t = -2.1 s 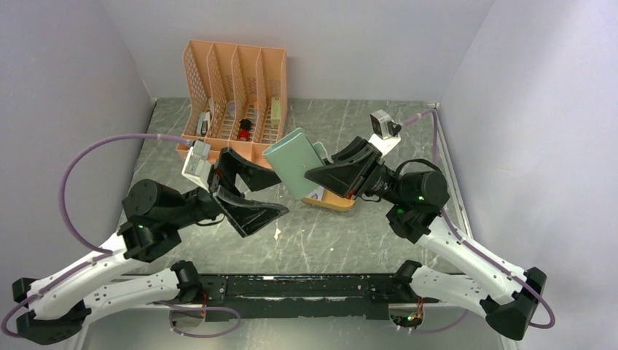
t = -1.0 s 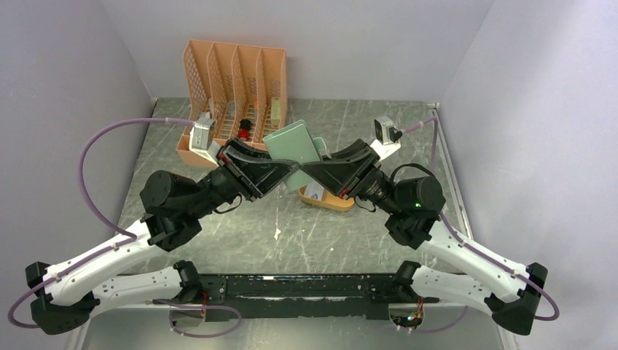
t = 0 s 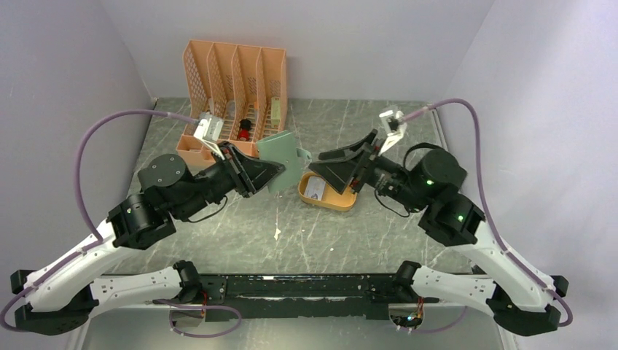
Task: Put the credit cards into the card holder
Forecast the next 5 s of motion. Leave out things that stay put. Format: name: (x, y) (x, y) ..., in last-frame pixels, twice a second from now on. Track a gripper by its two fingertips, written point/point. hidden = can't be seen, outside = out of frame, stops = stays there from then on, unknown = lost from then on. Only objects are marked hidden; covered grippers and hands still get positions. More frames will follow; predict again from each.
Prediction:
robot's right gripper: (309, 163)/(318, 154) (303, 162)/(314, 156) (305, 162)/(311, 158) (304, 163)/(308, 160) (302, 163)/(304, 162) (303, 164)/(304, 164) (296, 159)/(296, 159) (295, 167)/(295, 166) stops

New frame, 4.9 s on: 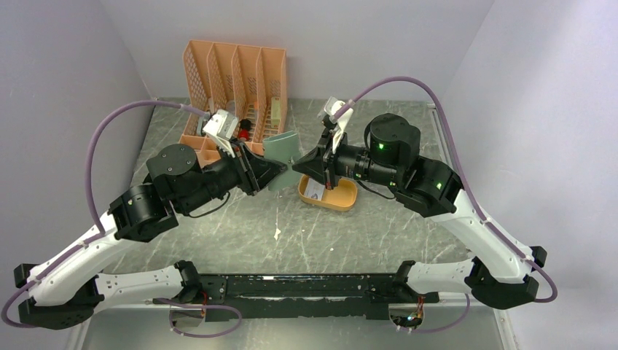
green card holder: (284, 161) (285, 161) (289, 162) (293, 164) (295, 170) (297, 175) (293, 176) (284, 213) (278, 236) stops
robot's left gripper: (284, 164)/(286, 165) (286, 165)/(288, 166) (291, 166)/(293, 167) (295, 170)/(297, 171) (298, 177)/(300, 179) (297, 183)/(298, 186) (291, 179)/(292, 182) (281, 184)/(283, 186) (278, 242)/(280, 243) (280, 238)/(283, 239) (267, 238)/(282, 239)
robot's right gripper: (293, 166)/(293, 165) (293, 166)/(293, 166) (295, 167)/(295, 167) (297, 171)/(297, 171) (298, 180)/(298, 179) (294, 189)/(294, 188) (289, 189)/(289, 189) (309, 210)/(317, 185) (310, 205)/(326, 187) (309, 200)/(326, 184) (312, 195)/(331, 181)

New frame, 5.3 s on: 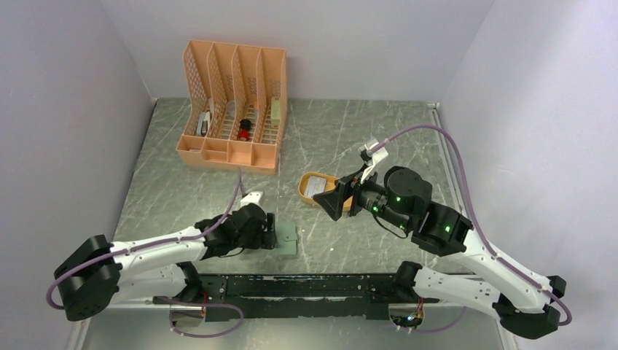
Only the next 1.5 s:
robot's left gripper: (254, 237)/(276, 239) (235, 199)/(261, 198) (212, 165)/(241, 165) (212, 166)/(241, 167)
robot's right gripper: (315, 195)/(335, 181) (335, 171)/(363, 169) (353, 152)/(383, 154) (362, 143)/(394, 150)

